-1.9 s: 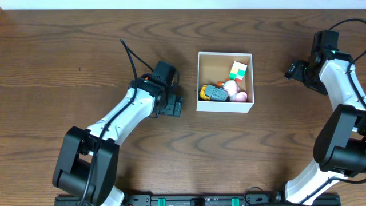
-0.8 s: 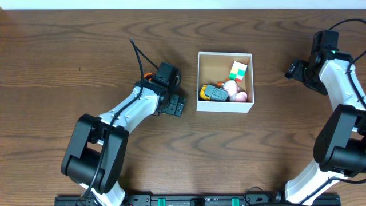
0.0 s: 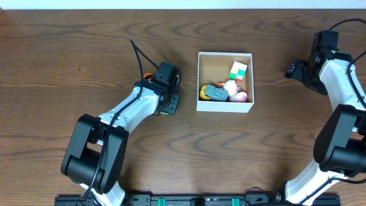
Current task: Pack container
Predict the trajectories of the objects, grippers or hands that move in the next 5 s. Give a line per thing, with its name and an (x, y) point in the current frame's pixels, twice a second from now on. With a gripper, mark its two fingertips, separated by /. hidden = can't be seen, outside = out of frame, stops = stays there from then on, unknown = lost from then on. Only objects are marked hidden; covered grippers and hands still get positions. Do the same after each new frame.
green ball with red marks: (164, 105) (187, 90) (210, 75) (223, 68) (220, 70) stops
robot's left gripper: (161, 102)/(172, 106) (166, 81)/(178, 84) (211, 53)/(224, 58) (217, 62)/(232, 68) (203, 52)/(226, 58) (162, 57)/(189, 60) (121, 76)/(147, 74) (122, 67)/(150, 68) (130, 72)/(156, 72) (133, 73)/(158, 73) (135, 78)/(159, 79)

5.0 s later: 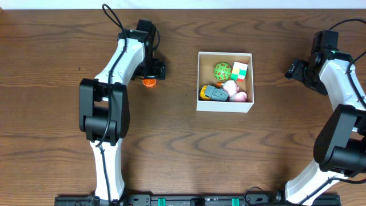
small round orange toy: (149, 80) (149, 80) (149, 80) (148, 81) (148, 79) (149, 77) hidden hidden hidden (206, 69) (206, 69)
robot's left gripper: (135, 78)/(159, 79) (136, 79)/(160, 80) (139, 79)/(158, 80) (142, 80)/(154, 81) (142, 81)/(154, 81) (159, 65)/(172, 67) (212, 71)/(224, 78) (213, 78)/(227, 87) (197, 71)/(213, 80) (128, 64)/(161, 70) (95, 111)/(132, 112)

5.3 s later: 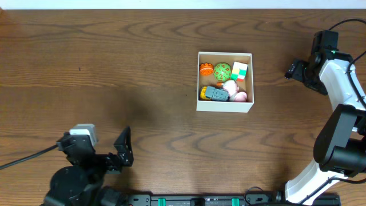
robot's left gripper: (93, 127)/(128, 127) (96, 142)/(129, 141) (97, 141)/(130, 140) (95, 132)/(125, 126) (100, 114)/(127, 111) (94, 114)/(120, 109) (102, 115)/(131, 115) stops
robot's right gripper: (292, 76)/(318, 88) (292, 76)/(318, 88) (292, 76)/(318, 88) (292, 76)/(318, 88) (292, 76)/(318, 88) (292, 76)/(318, 88) (292, 76)/(318, 88) (292, 76)/(318, 88) (292, 76)/(318, 88) (292, 76)/(318, 88) (297, 65)/(324, 78)

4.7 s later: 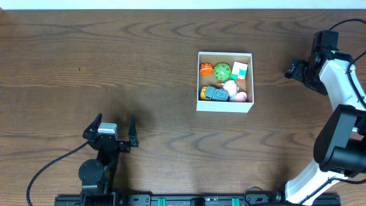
robot's right gripper: (292, 75)/(318, 87) (295, 49)/(326, 61) (320, 53)/(360, 66) (307, 95)/(344, 107) (297, 113)/(330, 125) (275, 108)/(309, 109) (265, 114)/(298, 111) (262, 116)/(295, 113) stops

